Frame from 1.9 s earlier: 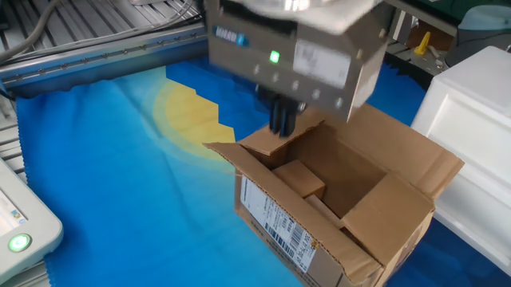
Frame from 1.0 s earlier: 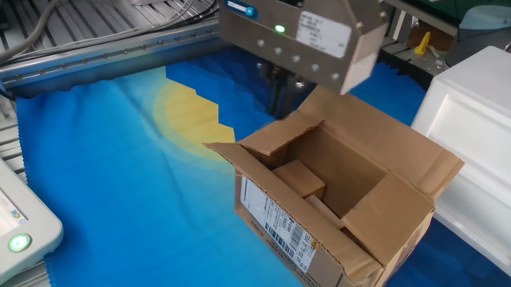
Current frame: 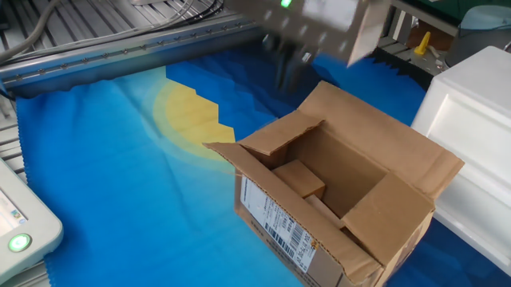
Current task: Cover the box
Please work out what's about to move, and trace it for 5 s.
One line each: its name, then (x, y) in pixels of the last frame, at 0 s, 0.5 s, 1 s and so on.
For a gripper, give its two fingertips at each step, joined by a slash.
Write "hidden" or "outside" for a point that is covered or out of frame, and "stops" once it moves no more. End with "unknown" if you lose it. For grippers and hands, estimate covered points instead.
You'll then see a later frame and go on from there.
robot gripper: (281, 86)/(290, 89) outside outside (286, 69)/(296, 73) (285, 98)/(294, 102) (283, 127)/(293, 131) (285, 131)/(294, 135) (262, 163)/(271, 167) (263, 151)/(273, 156) (268, 140)/(278, 144) (264, 162)/(273, 166)

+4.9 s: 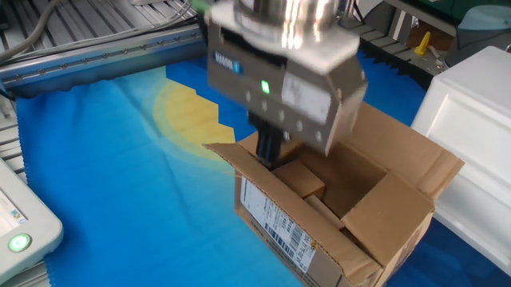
robot gripper: (262, 162)/(271, 166) (271, 165)/(280, 168) (277, 167)/(286, 171) (278, 178)/(287, 182) (299, 192)/(308, 196) (328, 195)/(339, 199) (331, 186)/(343, 190) (301, 149)/(311, 153) (282, 147)/(291, 151) (271, 154)/(279, 158) (268, 163)/(276, 167)

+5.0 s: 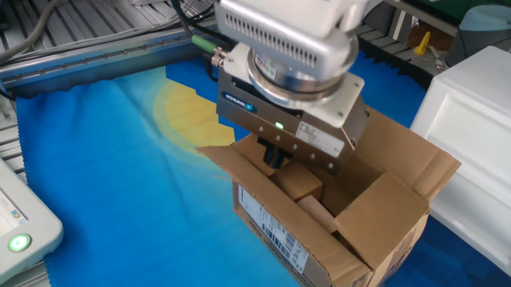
robot gripper: (268, 163)/(276, 167) (294, 172)/(303, 176) (315, 181)/(325, 186) (318, 196)/(330, 202) (286, 213)/(298, 219) (245, 231)/(256, 237) (204, 250)/(214, 255) (222, 242)/(233, 248) (236, 234)/(247, 240) (246, 226)/(257, 232) (254, 219)/(265, 224)

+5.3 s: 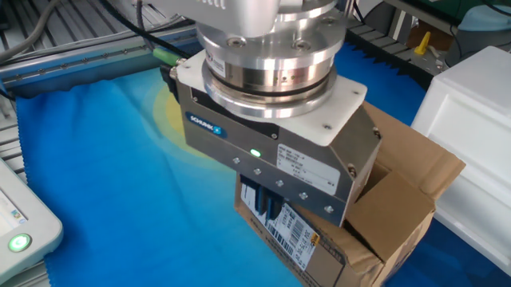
brown cardboard box: (337, 194) (338, 194) (338, 194) (339, 194) (340, 193) (343, 190) (346, 188) stops
robot gripper: (260, 213)/(271, 218) (269, 206)/(280, 211) (275, 199)/(286, 204) (286, 188)/(297, 193) (293, 182)/(305, 187) (306, 176)/(317, 181) (313, 172)/(324, 177) (318, 170)/(329, 175) (322, 173)/(332, 178) (326, 177)/(336, 181) (327, 181)/(337, 185)

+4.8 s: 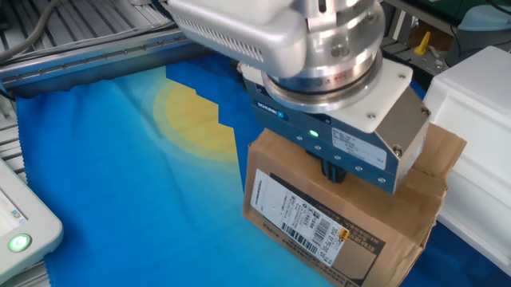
robot gripper: (327, 178)/(337, 182) (327, 185)/(337, 189) (327, 192)/(336, 196) (327, 192)/(336, 196) (325, 193)/(335, 197) (325, 194)/(335, 198) (325, 195)/(335, 199) (323, 195)/(333, 199) (321, 195)/(331, 199) (322, 196)/(331, 200) (331, 188)/(341, 193)

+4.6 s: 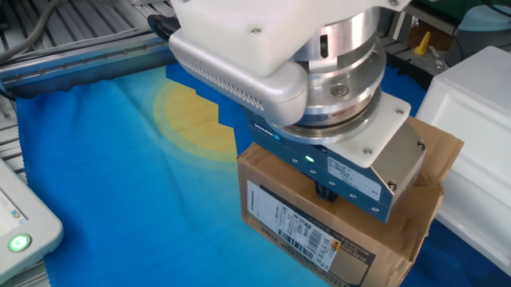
robot gripper: (322, 196)/(331, 200) (333, 187)/(343, 191) (344, 177)/(354, 182) (337, 196)/(350, 203) (327, 214)/(340, 221) (312, 244)/(327, 251) (296, 275)/(311, 281) (296, 259)/(311, 266) (305, 221)/(320, 228) (309, 203)/(323, 210) (321, 162)/(333, 168)

